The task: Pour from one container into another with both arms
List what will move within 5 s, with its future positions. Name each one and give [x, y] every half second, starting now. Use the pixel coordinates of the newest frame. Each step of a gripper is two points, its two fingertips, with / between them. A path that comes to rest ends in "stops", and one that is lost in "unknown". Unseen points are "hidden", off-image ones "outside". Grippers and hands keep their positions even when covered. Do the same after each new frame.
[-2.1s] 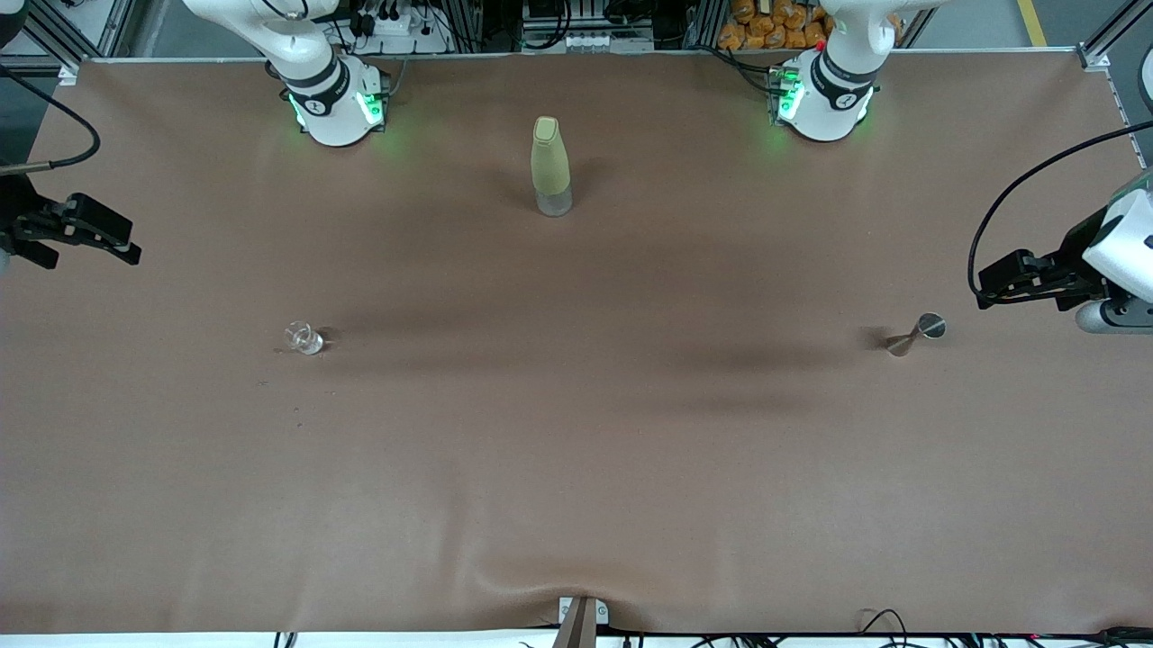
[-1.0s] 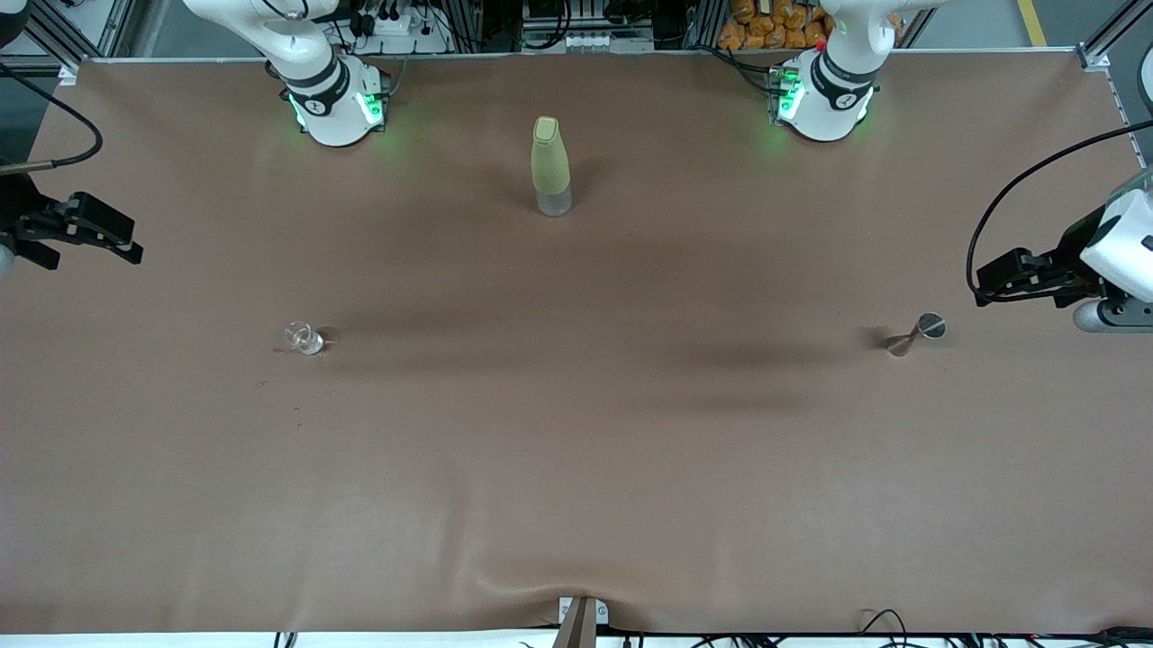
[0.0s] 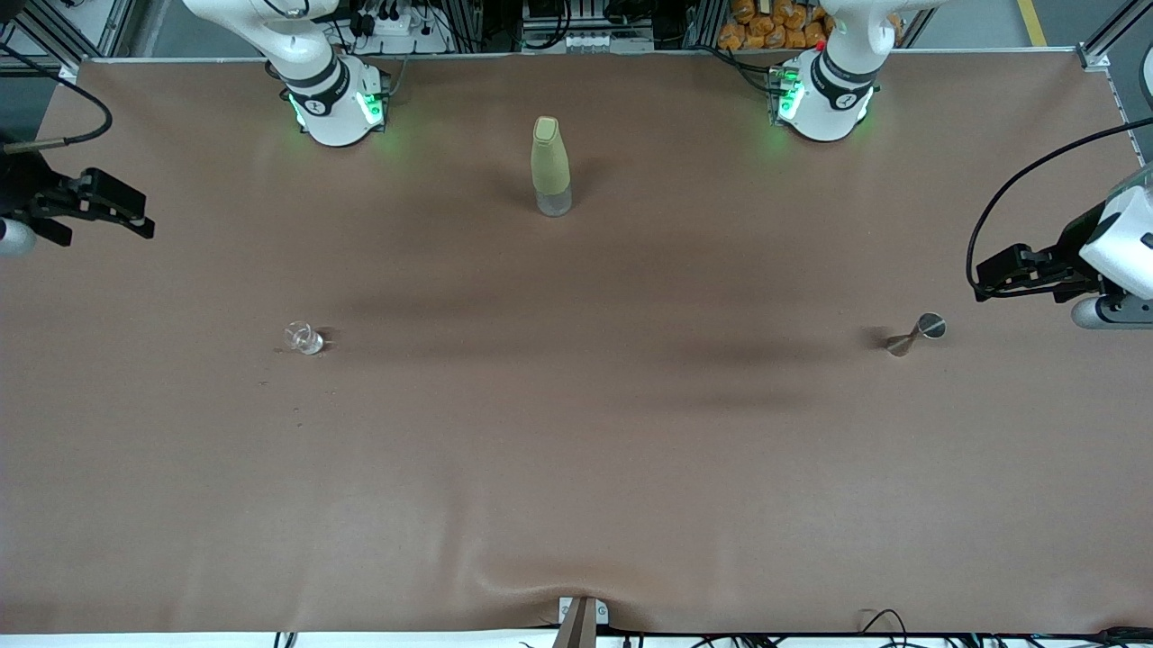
robot's left gripper: [981, 295]/[1054, 295] [981, 293]/[1054, 294] [981, 292]/[1054, 295] [981, 292]/[1054, 295] [1004, 285]/[1075, 303] [1006, 292]/[1055, 334] [1015, 300]/[1046, 351] [999, 307]/[1012, 362] [976, 307]/[980, 359] [949, 307]/[949, 356] [931, 311]/[931, 358]
robot's right gripper: [74, 240]/[151, 232] [68, 228]/[145, 221] [62, 230]/[140, 218] [59, 231]/[137, 218] [22, 242]/[98, 204] outside/[37, 187] outside/[4, 189] [46, 267]/[60, 206] [125, 275]/[135, 223] [187, 281]/[197, 234] [224, 290]/[236, 245]

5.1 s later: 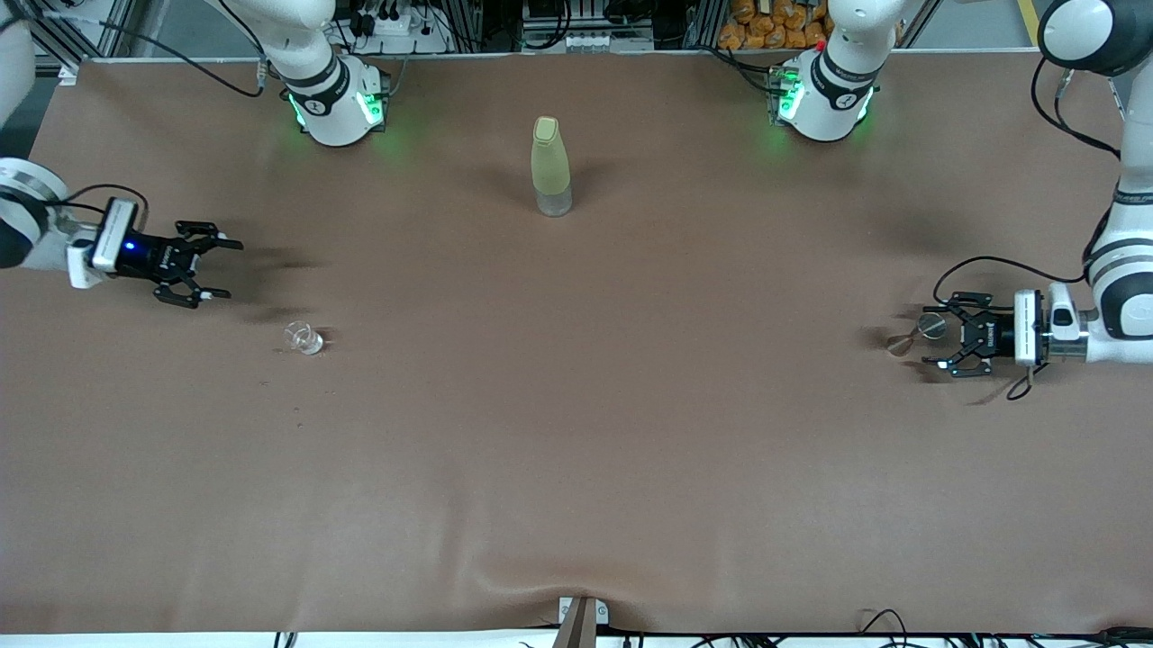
metal jigger: [917, 335] [917, 335] [917, 335] [917, 337] [917, 340] [914, 342] [863, 347] [813, 352] [752, 363] [688, 374] [652, 378]
robot's left gripper: [926, 312]/[926, 359] [912, 321]/[913, 359] [911, 327]/[913, 362] [909, 331]/[911, 361] [908, 334]/[909, 360] [905, 340]/[906, 352] [884, 346]/[883, 357] [815, 351]/[813, 363] [742, 360]/[740, 372] [675, 375]/[674, 387] [625, 375]/[625, 387]
robot's right gripper: [229, 293]/[241, 247] [245, 317]/[261, 273] [244, 343]/[263, 299] [264, 356]/[282, 314] [269, 362]/[286, 319] [282, 369]/[298, 327] [293, 373]/[308, 330] [306, 372]/[318, 329] [310, 369]/[322, 327] [320, 363]/[328, 332] [330, 349]/[331, 342]

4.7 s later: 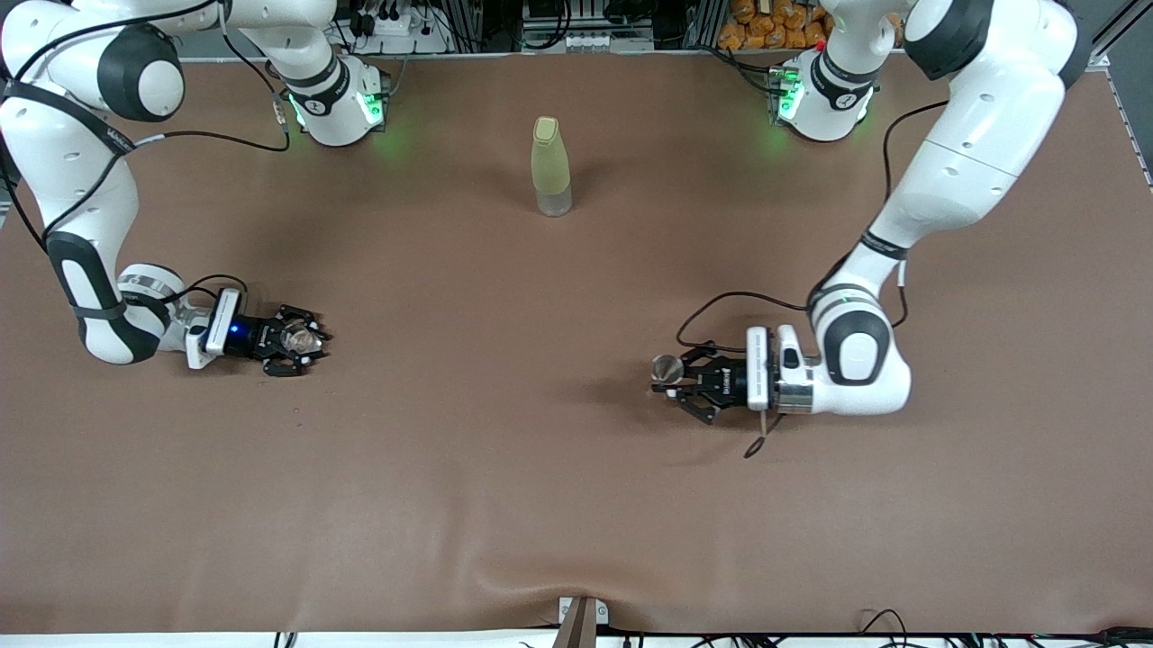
small clear glass: [305, 338] [313, 333] [314, 328] [291, 314] [261, 265] [280, 238] [314, 222] [370, 215] [430, 206] [451, 199] [452, 202]
metal jigger: [663, 378] [644, 378] [619, 373] [571, 349] [526, 334] [492, 313] [466, 297] [455, 288] [454, 287] [457, 291] [459, 295]
robot's left gripper: [651, 376]/[651, 388] [620, 375]/[620, 387] [612, 372]/[612, 384] [565, 345]/[564, 357] [518, 330]/[517, 342] [481, 309]/[480, 320] [456, 293]/[455, 303] [449, 289]/[447, 299] [447, 286]/[445, 296] [449, 290]/[447, 301] [453, 294]/[451, 305]
robot's right gripper: [326, 356]/[331, 338] [333, 347]/[334, 340] [349, 336]/[350, 328] [324, 324]/[324, 316] [301, 270]/[301, 261] [313, 237]/[313, 229] [358, 224]/[356, 216] [415, 220]/[413, 212] [473, 210]/[471, 202] [490, 203]/[489, 195] [490, 206]/[489, 198]

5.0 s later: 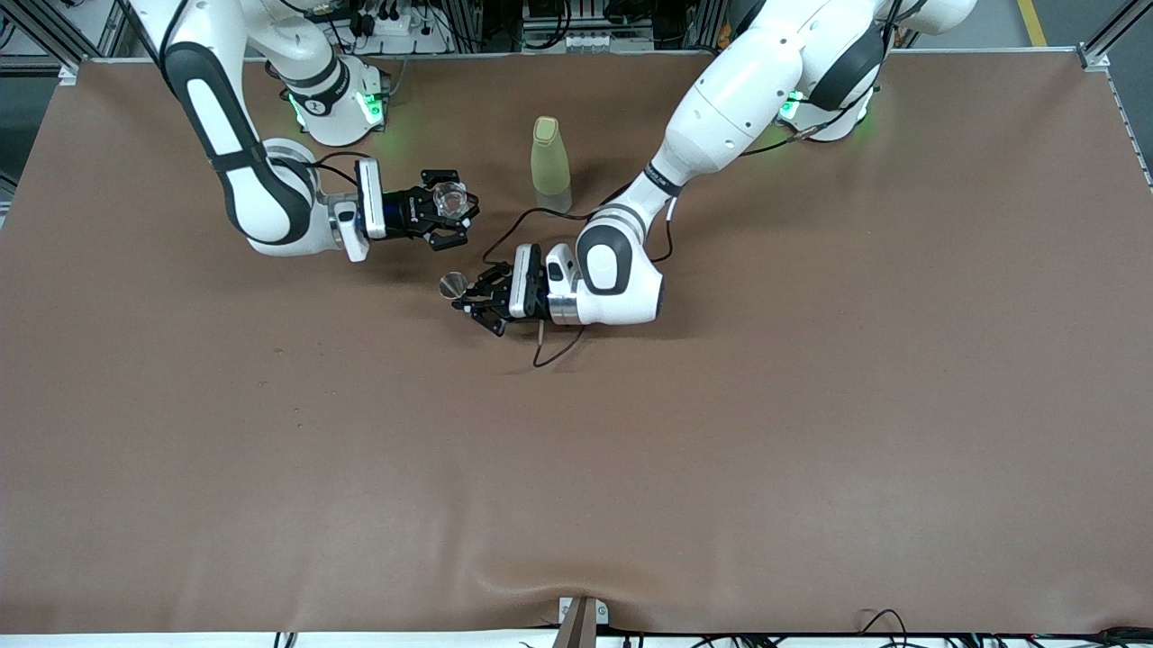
small clear glass: [452, 202] [453, 206] [457, 209] [458, 212] [458, 218] [461, 222] [461, 223] [459, 227] [455, 229] stops
robot's right gripper: [490, 206]/[489, 198] [491, 209]/[490, 200] [495, 208]/[494, 199] [495, 209]/[494, 200] [496, 214]/[494, 204] [500, 217]/[500, 208] [501, 218]/[500, 209] [499, 220]/[498, 211] [493, 224]/[493, 216] stops

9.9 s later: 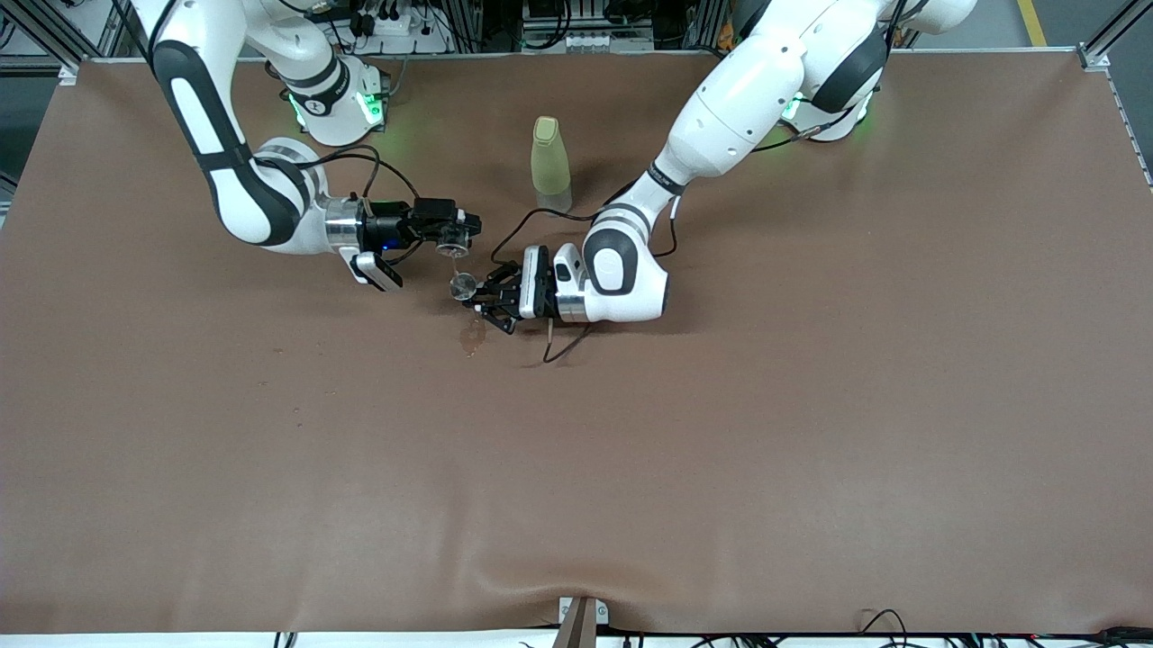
small clear glass: [454, 239] [454, 238] [444, 241] [428, 245] [412, 249] [357, 253] [292, 256] [263, 271] [262, 291] [275, 306] [288, 318]
metal jigger: [468, 297] [468, 297] [480, 301] [497, 306] [514, 312] [579, 315] [656, 318] [748, 320] [838, 319] [873, 320] [879, 326]
robot's left gripper: [463, 293]/[461, 304] [463, 293]/[461, 304] [462, 292]/[461, 302] [469, 301]/[468, 311] [497, 306]/[496, 317] [557, 316]/[555, 327] [643, 313]/[641, 323] [740, 318]/[739, 329] [841, 316]/[841, 327] [866, 317]/[865, 327] [870, 322]/[870, 332]
robot's right gripper: [493, 225]/[491, 221] [493, 223]/[491, 219] [492, 221]/[490, 219] [492, 221]/[490, 218] [469, 233]/[466, 226] [383, 237]/[381, 228] [312, 247]/[311, 238] [302, 277]/[301, 269] [293, 299]/[293, 291] [312, 313]/[312, 305] [320, 326]/[321, 318]

